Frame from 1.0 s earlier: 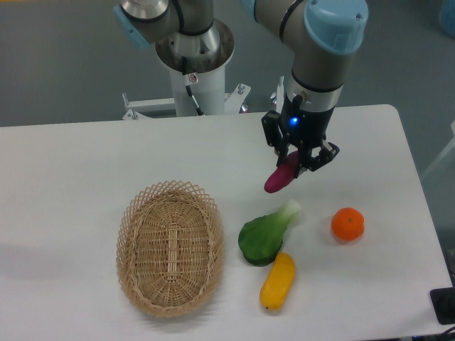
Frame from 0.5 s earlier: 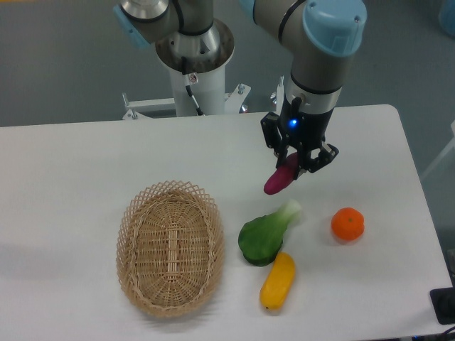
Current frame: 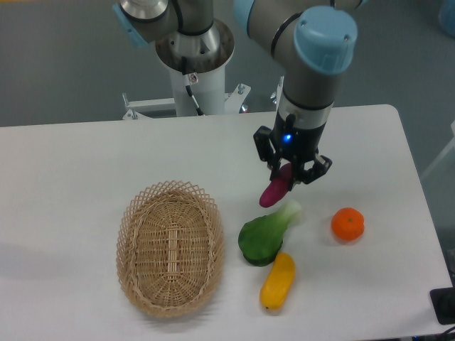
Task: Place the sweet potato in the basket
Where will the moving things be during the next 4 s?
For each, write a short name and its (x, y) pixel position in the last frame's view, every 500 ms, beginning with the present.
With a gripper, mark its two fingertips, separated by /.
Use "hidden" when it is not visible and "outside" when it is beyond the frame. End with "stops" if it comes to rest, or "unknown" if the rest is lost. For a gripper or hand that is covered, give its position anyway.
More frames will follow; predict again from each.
purple sweet potato: (277, 186) (238, 225) (203, 240) (168, 255) (171, 255) stops
gripper: (292, 185)/(275, 176) (253, 226)/(236, 218) (187, 252)/(172, 245) (180, 253)/(166, 246) (183, 256)/(162, 245) (209, 264)/(172, 249) (289, 231)/(246, 217) (320, 189)/(279, 168) (322, 186)/(281, 164)

